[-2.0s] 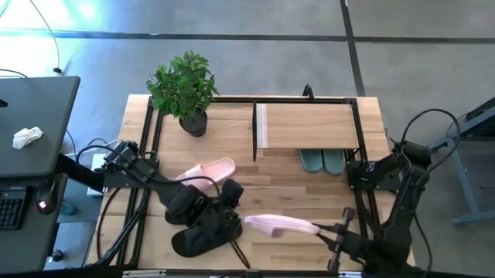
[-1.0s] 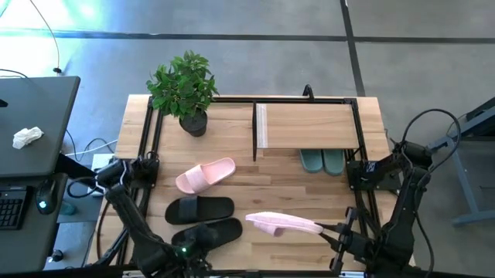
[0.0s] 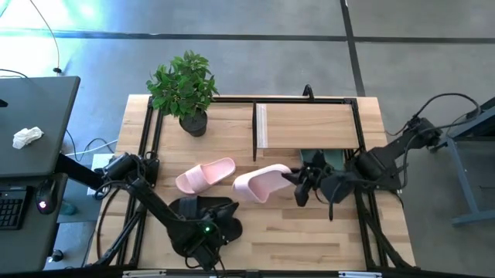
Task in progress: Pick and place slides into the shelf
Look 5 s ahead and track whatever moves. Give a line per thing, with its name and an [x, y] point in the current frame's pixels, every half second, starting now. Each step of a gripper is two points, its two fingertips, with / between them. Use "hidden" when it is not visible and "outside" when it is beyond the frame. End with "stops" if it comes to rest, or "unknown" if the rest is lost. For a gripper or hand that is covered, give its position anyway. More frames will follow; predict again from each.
pink slide: [262, 182] [262, 186] [262, 187] [262, 187] [260, 191] [254, 201] [253, 213] [254, 225] [260, 232] [269, 227] [276, 220]
robot's left gripper: [238, 203]/[233, 202] [239, 197]/[234, 197] [243, 199]/[238, 200] [244, 202]/[244, 202] [240, 214]/[240, 214] [236, 224]/[235, 224] [231, 236]/[231, 236] [229, 253]/[229, 253] [237, 253]/[237, 253] [248, 242]/[248, 242] [254, 235]/[254, 235]
robot's right gripper: [283, 174]/[283, 173] [280, 177]/[280, 176] [278, 176]/[279, 175] [278, 175]/[279, 175] [284, 177]/[286, 172] [298, 177]/[300, 172] [299, 198]/[301, 192] [303, 199]/[303, 195] [306, 217]/[307, 213] [307, 218]/[309, 213] [306, 211]/[308, 206]

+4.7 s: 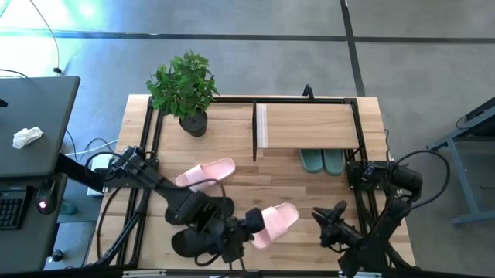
pink slide: [271, 225] [278, 216] [278, 216] [276, 220] [276, 221] [281, 210] [287, 197] [290, 187] [279, 186] stops
robot's left gripper: [252, 240]/[251, 240] [255, 233]/[255, 233] [256, 232]/[255, 232] [255, 235]/[255, 235] [254, 237]/[252, 238] [244, 212]/[235, 219] [229, 202]/[222, 209] [239, 209]/[233, 214] [268, 207]/[265, 212] [274, 196]/[272, 201] [277, 192]/[275, 197]
robot's right gripper: [312, 212]/[314, 208] [305, 215]/[307, 210] [300, 220]/[303, 209] [295, 211]/[298, 202] [296, 207]/[297, 206] [307, 205]/[307, 203] [322, 209]/[323, 208] [314, 210]/[315, 209] [304, 211]/[306, 208] stops

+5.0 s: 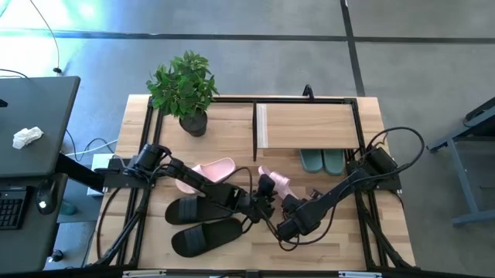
robot's left gripper: [277, 192]/[275, 197] [275, 193]/[273, 197] [272, 195]/[269, 200] [266, 199]/[264, 203] [264, 198]/[262, 202] [266, 198]/[263, 202] [266, 199]/[263, 204] [267, 199]/[264, 204] [266, 198]/[264, 203] [269, 187]/[267, 192] [272, 183]/[270, 188]
robot's right gripper: [301, 211]/[303, 209] [297, 217]/[301, 208] [294, 222]/[298, 211] [305, 209]/[308, 202] [297, 230]/[297, 230] [293, 228]/[293, 228] [276, 235]/[276, 235] [273, 227]/[273, 227] [293, 194]/[293, 194] [304, 207]/[304, 207] [297, 213]/[297, 213]

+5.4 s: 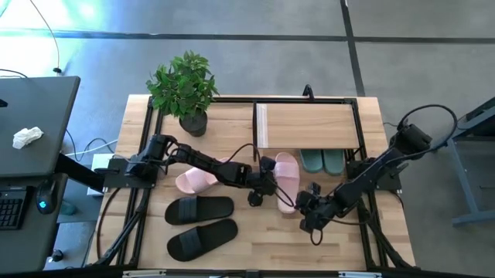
pink slide: [286, 182] [286, 182] [287, 182] [287, 179] [288, 170] [288, 163] [288, 156] [288, 149] stops
robot's left gripper: [274, 179]/[272, 184] [272, 181]/[270, 186] [250, 199]/[246, 204] [245, 204]/[241, 209] [245, 202]/[241, 206] [244, 202]/[240, 206] [244, 202]/[240, 206] [244, 202]/[240, 206] [237, 188]/[234, 193] [203, 176]/[200, 181] [190, 180]/[187, 184]
robot's right gripper: [295, 209]/[295, 209] [294, 212]/[294, 212] [293, 223]/[293, 223] [282, 218]/[282, 218] [280, 202]/[280, 202] [281, 191]/[281, 191] [284, 183]/[284, 183] [284, 179]/[284, 179] [282, 180]/[282, 180] [282, 186]/[282, 186] [281, 187]/[282, 185]

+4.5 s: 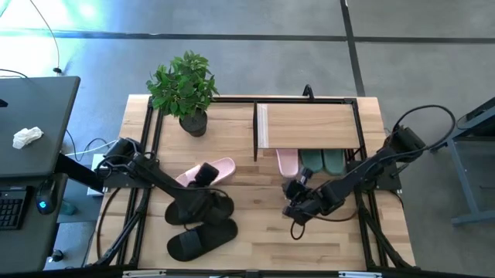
pink slide: [205, 175] [205, 175] [205, 175] [205, 175] [206, 175] [207, 173] [209, 179] [211, 189] [215, 199] [221, 205] [222, 206]
robot's left gripper: [203, 176]/[200, 181] [190, 180]/[187, 184] [186, 178]/[185, 182] [188, 175]/[187, 179] [191, 175]/[189, 179] [193, 173]/[192, 175] [196, 175]/[196, 175] [198, 181]/[198, 181] [201, 192]/[201, 192] [203, 195]/[203, 195] [204, 196]/[204, 196]
robot's right gripper: [282, 186]/[282, 186] [281, 187]/[282, 185] [281, 187]/[282, 185] [281, 187]/[282, 185] [280, 187]/[281, 185] [280, 188]/[281, 186] [280, 188]/[281, 186] [279, 187]/[279, 184] [272, 209]/[272, 206] [270, 218]/[267, 209] [260, 210]/[259, 203]

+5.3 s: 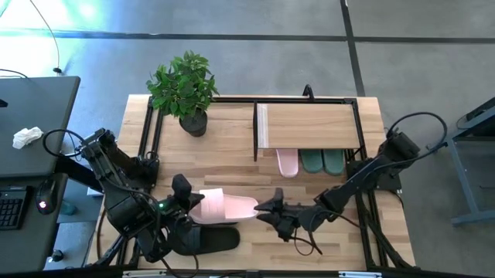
pink slide: [223, 207] [223, 206] [223, 205] [236, 199] [250, 193] [275, 186] [277, 179] [273, 170] [268, 160] [265, 154] [264, 151]
robot's left gripper: [204, 197]/[204, 197] [204, 198]/[204, 198] [203, 199]/[203, 200] [202, 199]/[199, 208] [201, 194]/[197, 203] [199, 192]/[195, 199] [198, 191]/[195, 198] [199, 191]/[196, 198] [200, 193]/[197, 200] stops
robot's right gripper: [257, 218]/[255, 210] [251, 217]/[250, 211] [251, 208]/[251, 207] [253, 202]/[253, 201] [273, 210]/[273, 209] [291, 209]/[291, 208] [289, 200]/[289, 199] [285, 190]/[285, 189] [276, 179]/[276, 178] [273, 170]/[273, 169] [270, 170]/[270, 169]

